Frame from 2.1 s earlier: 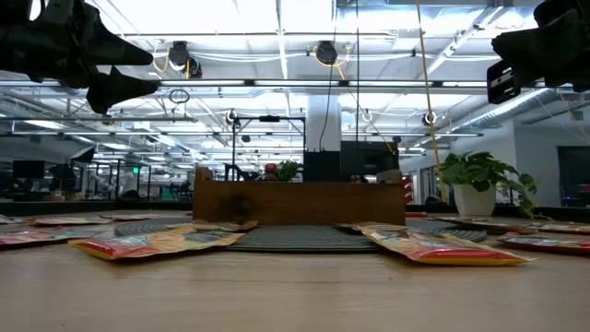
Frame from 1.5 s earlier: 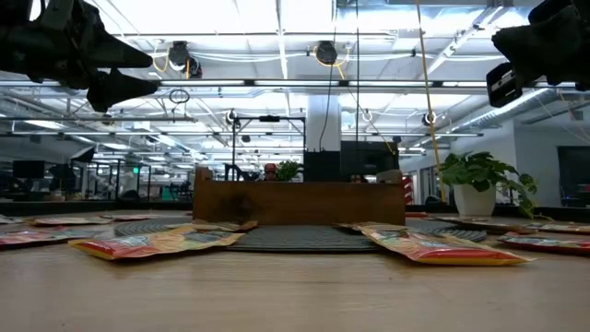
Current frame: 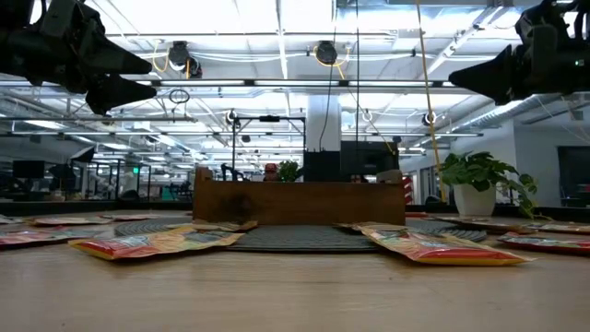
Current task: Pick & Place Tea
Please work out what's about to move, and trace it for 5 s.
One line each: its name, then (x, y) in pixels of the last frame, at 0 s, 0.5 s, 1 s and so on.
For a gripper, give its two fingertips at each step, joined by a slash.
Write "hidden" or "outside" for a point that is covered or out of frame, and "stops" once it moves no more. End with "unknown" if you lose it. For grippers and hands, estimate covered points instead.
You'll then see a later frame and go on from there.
red tea packet: (132, 217) (132, 217) (132, 217) (132, 217) (132, 216) (131, 215) (130, 212) (158, 181) (212, 154) (253, 152) (251, 158)
robot's left gripper: (160, 92)/(155, 69) (161, 86)/(156, 61) (150, 112)/(156, 95) (134, 170)/(150, 169) (119, 213)/(135, 218) (128, 225)/(143, 230) (122, 229)/(126, 230) (149, 192)/(150, 192) (239, 122)/(240, 121) (263, 158)/(264, 158) (255, 166)/(256, 166)

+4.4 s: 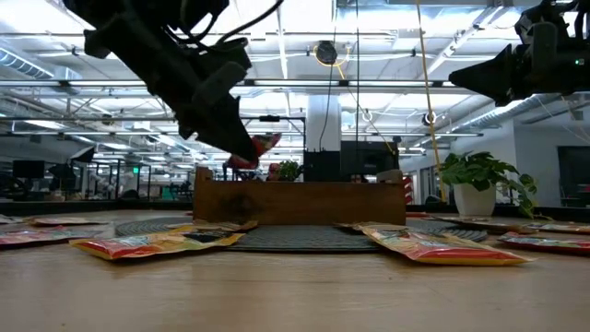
red tea packet: (254, 151) (251, 158) (247, 161) (248, 164) (254, 171) (259, 175) (259, 176) (259, 178) (259, 180) (257, 181) hidden
yellow and red tea packet: (157, 243) (157, 243) (157, 243) (157, 243) (157, 243) (157, 243) (154, 243) (147, 243) (142, 243) stops
robot's left gripper: (262, 157)/(263, 157) (255, 166)/(257, 166) (253, 168)/(254, 168) (251, 168)/(259, 166) (254, 160)/(267, 155) (271, 143)/(272, 130) (268, 160)/(268, 160) (272, 181)/(272, 181) (275, 175)/(275, 175) (269, 180)/(269, 180) (270, 172)/(271, 171)

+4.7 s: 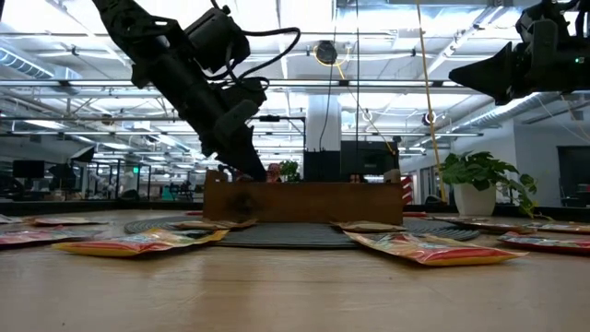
red tea packet: (33, 239) (33, 239) (33, 239) (33, 239) (33, 239) (36, 238) (41, 234) (36, 231) (19, 227) (11, 222) (61, 203)
robot's left gripper: (269, 178)/(269, 178) (273, 145)/(273, 144) (181, 84)/(177, 77) (106, 157)/(106, 128) (5, 250)/(29, 236) (77, 239)/(87, 224) (40, 246)/(46, 242) (33, 245)/(56, 245) outside/(23, 252) outside/(26, 251) (0, 250)/(9, 249)

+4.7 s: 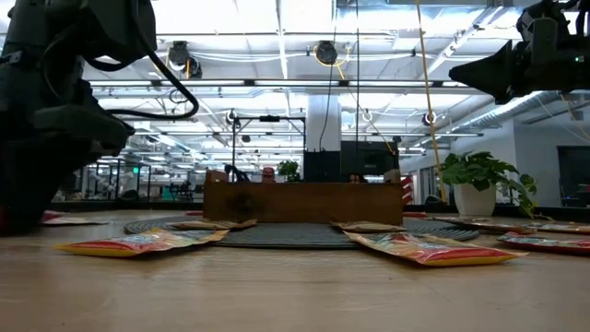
red tea packet: (13, 219) (94, 192) (175, 164) (255, 136) (261, 151) (260, 165) (256, 178) (253, 188) stops
robot's left gripper: outside/(18, 251) (36, 244)/(38, 243) (188, 130)/(188, 129) (263, 146)/(264, 146) (272, 160)/(273, 160) (253, 170)/(257, 171) (248, 172)/(262, 173) (247, 157)/(270, 158) (206, 87)/(221, 86) (177, 116)/(193, 117) (201, 171)/(216, 168)

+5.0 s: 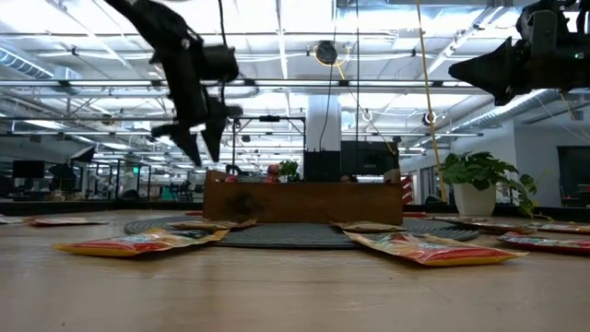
red tea packet: (202, 213) (201, 213) (199, 212) (198, 212) (192, 209) (198, 191) (240, 126) (254, 127) (254, 140) (245, 154) (250, 166)
robot's left gripper: (201, 171)/(216, 168) (190, 214)/(211, 211) (183, 216)/(212, 215) (179, 226)/(203, 227) (188, 227)/(193, 227) (202, 187)/(203, 187) (251, 116)/(251, 116) (263, 128)/(263, 128) (261, 140)/(261, 140) (251, 153)/(252, 153) (256, 164)/(256, 164)

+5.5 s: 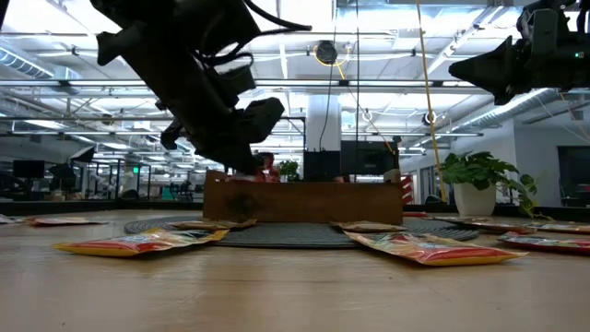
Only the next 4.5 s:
yellow and red tea packet: (142, 243) (142, 243) (142, 243) (140, 242) (135, 242) (129, 242) stops
yellow and red tea packet: (430, 249) (430, 249) (430, 249) (427, 249) (422, 249) (417, 250) stops
orange tea packet: (369, 227) (369, 227) (369, 227) (367, 227) (362, 227) (357, 227) stops
robot's left gripper: (257, 173)/(258, 173) (255, 180)/(265, 179) (258, 175)/(279, 172) (261, 141)/(282, 135) (258, 153)/(275, 150) (232, 185)/(250, 181) (254, 164)/(262, 160) (241, 175)/(241, 175) (241, 176)/(241, 176) (260, 133)/(260, 133)

